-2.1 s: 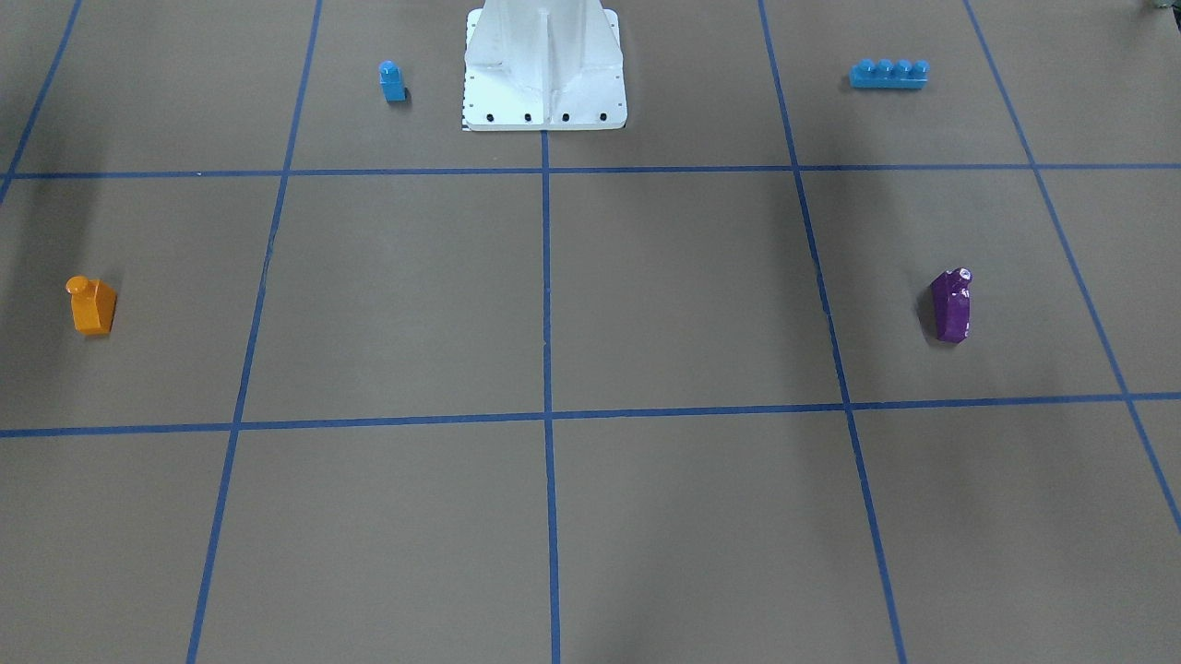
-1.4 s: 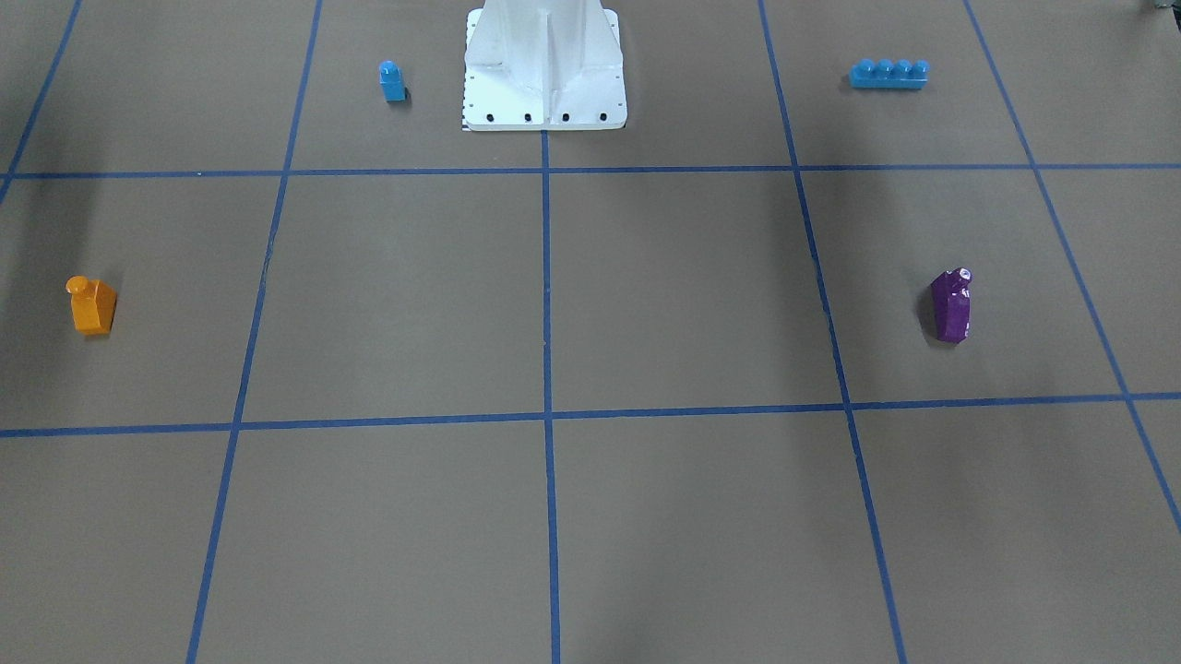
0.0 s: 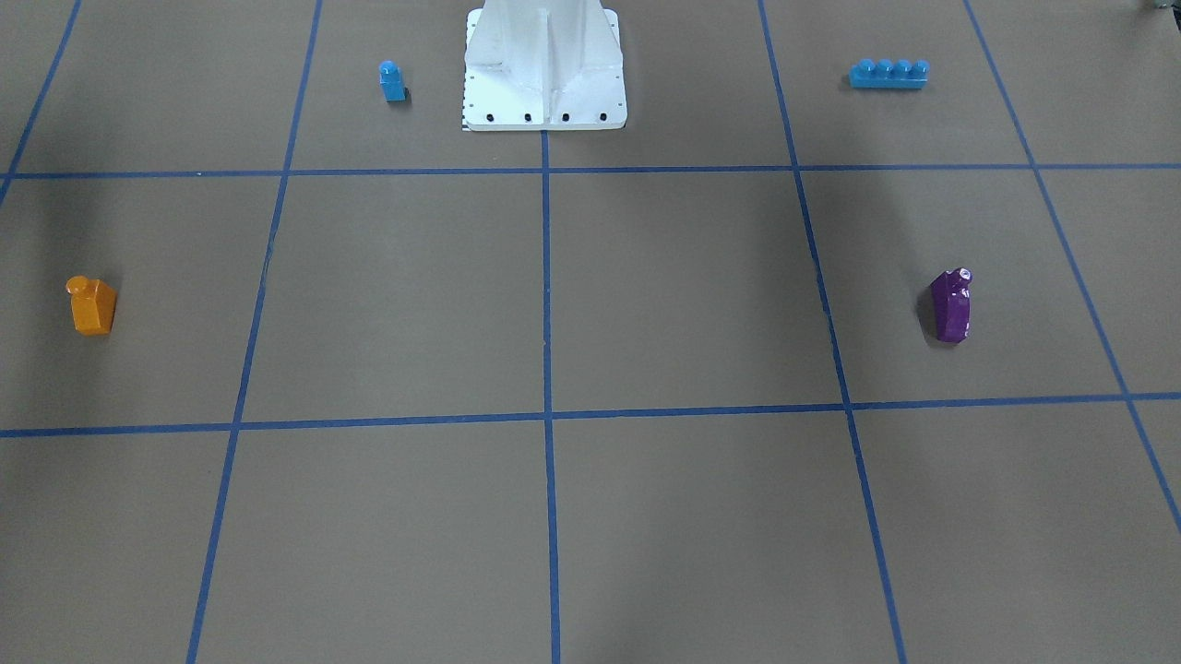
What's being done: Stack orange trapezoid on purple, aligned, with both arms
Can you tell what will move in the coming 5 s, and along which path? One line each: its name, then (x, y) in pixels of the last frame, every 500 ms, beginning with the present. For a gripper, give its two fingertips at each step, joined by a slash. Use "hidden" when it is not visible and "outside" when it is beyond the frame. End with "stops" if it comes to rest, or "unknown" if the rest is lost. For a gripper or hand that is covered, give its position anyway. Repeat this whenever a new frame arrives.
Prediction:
purple trapezoid block: (950, 306) (950, 306) (950, 306) (950, 306) (950, 306) (908, 301) (859, 294) (809, 287) (682, 283) (555, 281) (552, 285)
robot's left gripper: outside (1179, 284)/(1103, 264) (1050, 307)/(991, 289) (995, 307)/(938, 293) (971, 306)/(930, 298) (962, 302)/(937, 298) (960, 299)/(937, 296) (855, 282)/(830, 280) (644, 265)/(620, 265) (562, 276)/(538, 277) (556, 285)/(533, 285)

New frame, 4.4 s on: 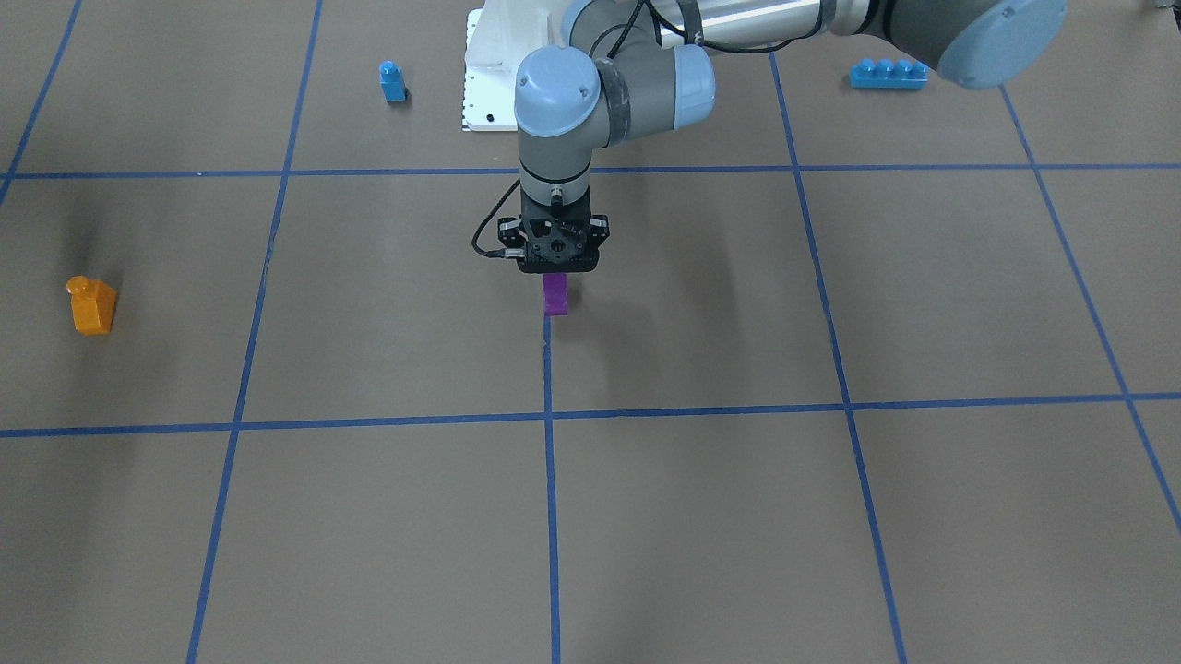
robot's left gripper: (566, 274)/(543, 274) (556, 284)/(533, 284) (558, 287)/(534, 287) (560, 290)/(536, 290) (561, 291)/(538, 291) (559, 289)/(536, 290) (557, 289)/(533, 289) (572, 286)/(518, 285) (564, 271)/(497, 266) (673, 233)/(598, 219) (883, 255)/(798, 228)
robot's right gripper: outside outside outside outside outside outside outside outside outside (12, 266)/outside (62, 263)/outside

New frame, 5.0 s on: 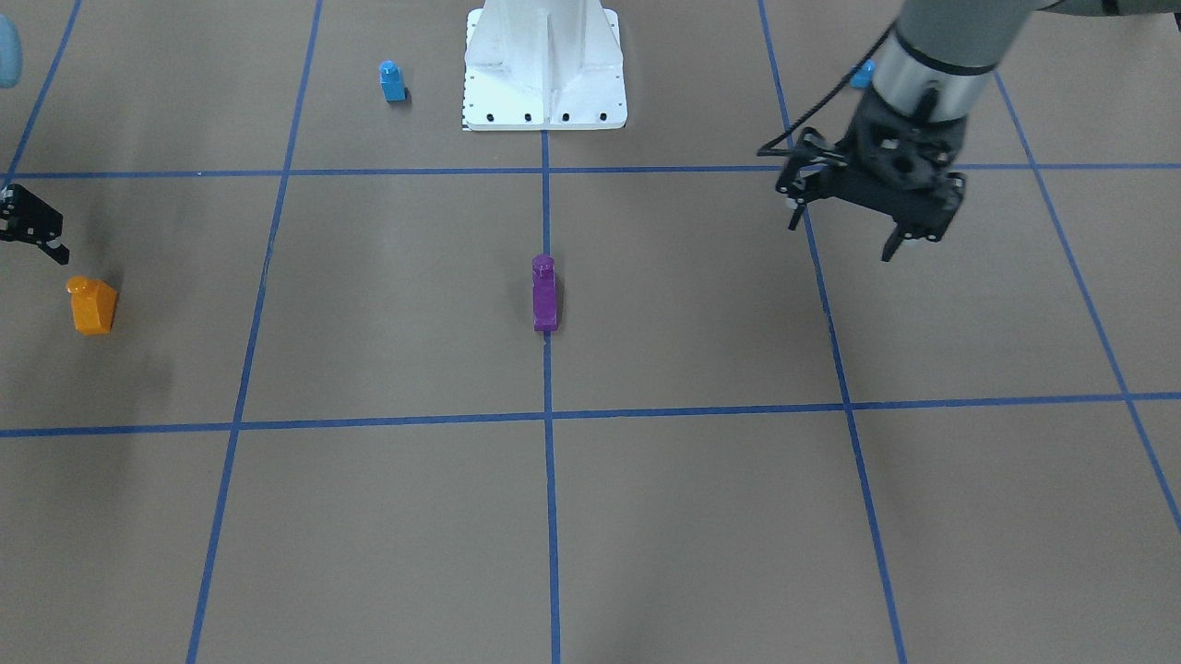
orange trapezoid block: (90, 306) (90, 306) (90, 306) (86, 307) (94, 315) (122, 332) (201, 325) (340, 289) (479, 254) (506, 254) (530, 256)
robot's left gripper: (877, 255)/(792, 228) (973, 262)/(890, 242) (968, 262)/(886, 242) (965, 261)/(883, 241) (966, 261)/(885, 241) (967, 260)/(885, 240) (972, 259)/(891, 240) (975, 250)/(895, 242) stops
robot's right gripper: (60, 262)/outside (92, 293)/(22, 307) (105, 301)/(45, 310) (96, 304)/(64, 309) (97, 304)/(70, 308) (126, 322)/(100, 327) (213, 354)/(186, 360) (359, 304)/(331, 308) (496, 252)/(470, 253) (559, 257)/(534, 257) (557, 260)/(532, 260)

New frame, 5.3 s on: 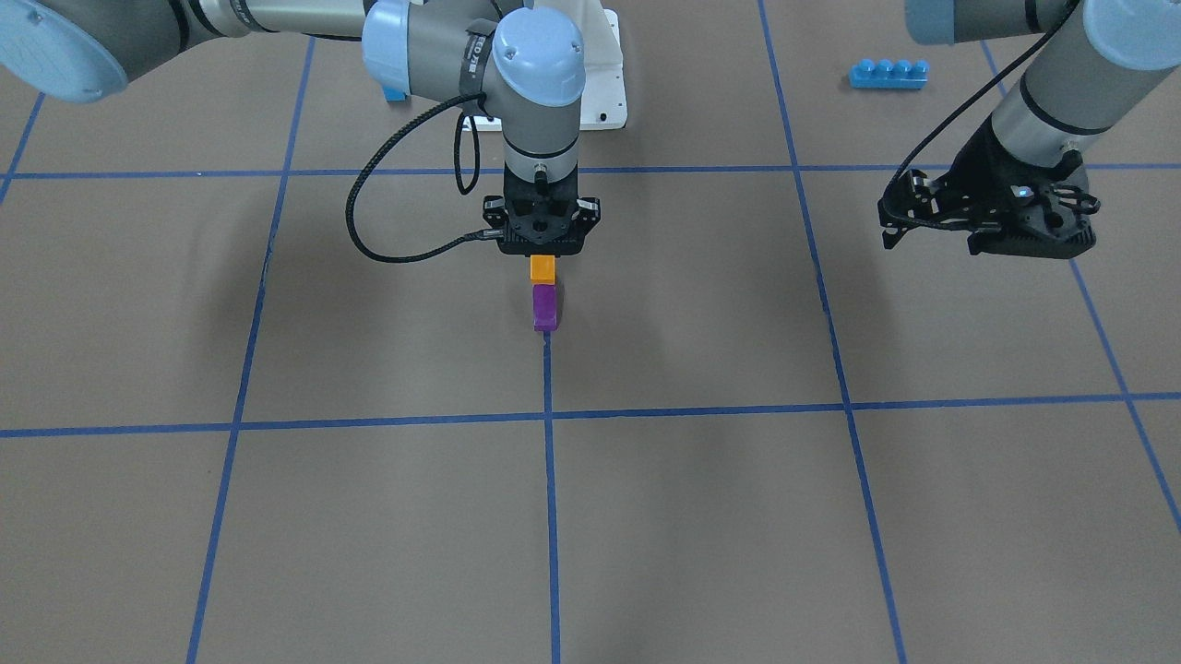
robot's right gripper: (556, 260)/(531, 260) (556, 260)/(532, 260) (557, 262)/(533, 262) (554, 266)/(530, 266) (554, 269)/(530, 269) (553, 269)/(529, 270) (554, 267)/(531, 268) (554, 267)/(530, 268) (555, 268)/(530, 270) (575, 260)/(514, 265) (547, 264)/(477, 271)

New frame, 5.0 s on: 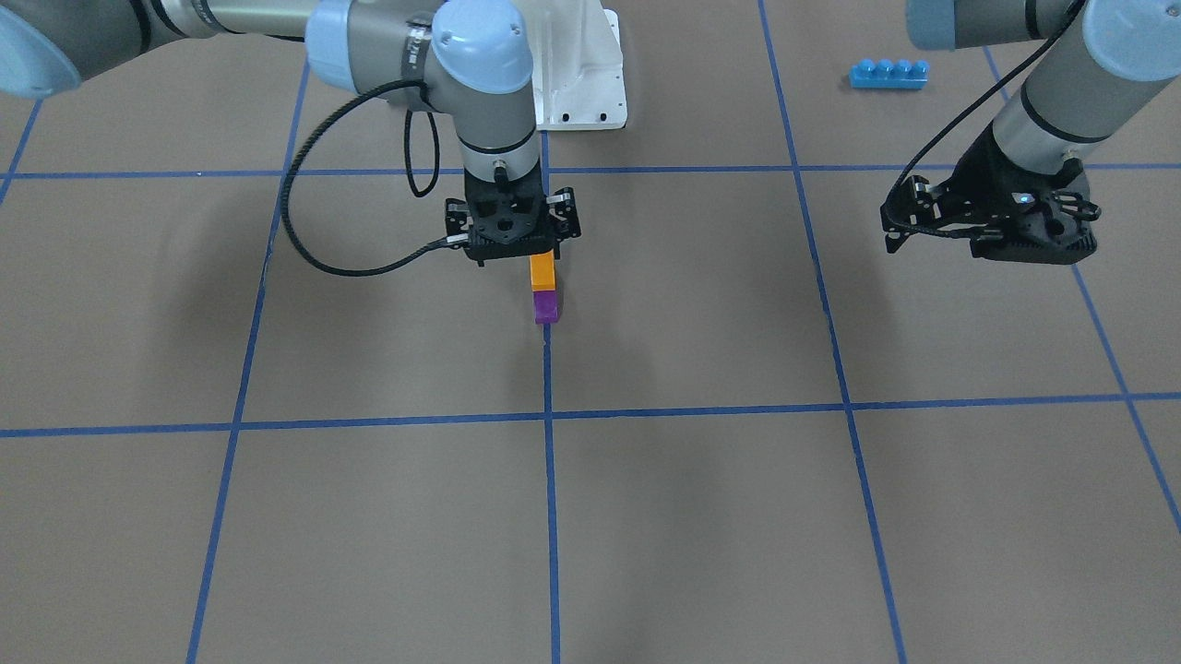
robot's left gripper: (975, 251)/(896, 247) (991, 247)/(913, 244) (1089, 243)/(1007, 237) outside/(1120, 211) outside/(1179, 204) outside outside stops
robot's right gripper: (551, 263)/(480, 270) (349, 316)/(264, 331) (55, 334)/outside outside outside outside outside outside stops

